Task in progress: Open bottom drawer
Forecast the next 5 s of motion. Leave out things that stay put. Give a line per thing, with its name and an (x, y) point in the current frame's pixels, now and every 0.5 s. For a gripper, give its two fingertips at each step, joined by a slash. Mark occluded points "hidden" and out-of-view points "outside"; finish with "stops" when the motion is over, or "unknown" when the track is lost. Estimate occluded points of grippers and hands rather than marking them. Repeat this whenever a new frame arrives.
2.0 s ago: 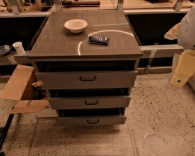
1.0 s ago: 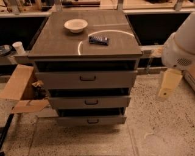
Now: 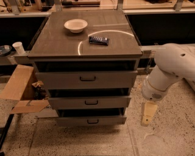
robot gripper with yellow fingers: (144, 126)/(138, 87) (140, 129)/(133, 92) (133, 138)/(126, 106) (129, 144)/(121, 114) (126, 142)/(118, 115) (121, 140)/(114, 116) (117, 138)/(111, 116) (117, 136)/(110, 115) (117, 135)/(110, 114) (117, 135)/(110, 113) (115, 134)/(110, 114)

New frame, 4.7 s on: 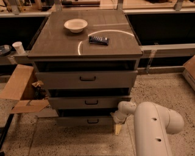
gray drawer with black handle: (92, 118) (92, 118) (92, 120) (91, 123) (91, 124) (91, 123) (91, 123) (91, 123) (91, 124) (91, 125) (91, 126)
robot gripper with yellow fingers: (116, 135)/(110, 114) (115, 134)/(110, 114) (113, 134)/(110, 118) (112, 134)/(110, 124) (112, 132)/(110, 125) (111, 131)/(109, 123) (112, 132)/(109, 122) (114, 137)/(108, 116) (114, 140)/(109, 119) (114, 144)/(109, 124) (114, 147)/(109, 129)

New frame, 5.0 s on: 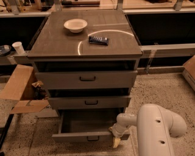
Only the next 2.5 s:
gray drawer with black handle: (91, 126) (91, 129) (91, 132) stops
robot gripper with yellow fingers: (114, 147)/(109, 129) (114, 150)/(110, 135) (113, 152)/(110, 141) (113, 154)/(110, 145) (113, 154)/(110, 145) (116, 154)/(110, 135)

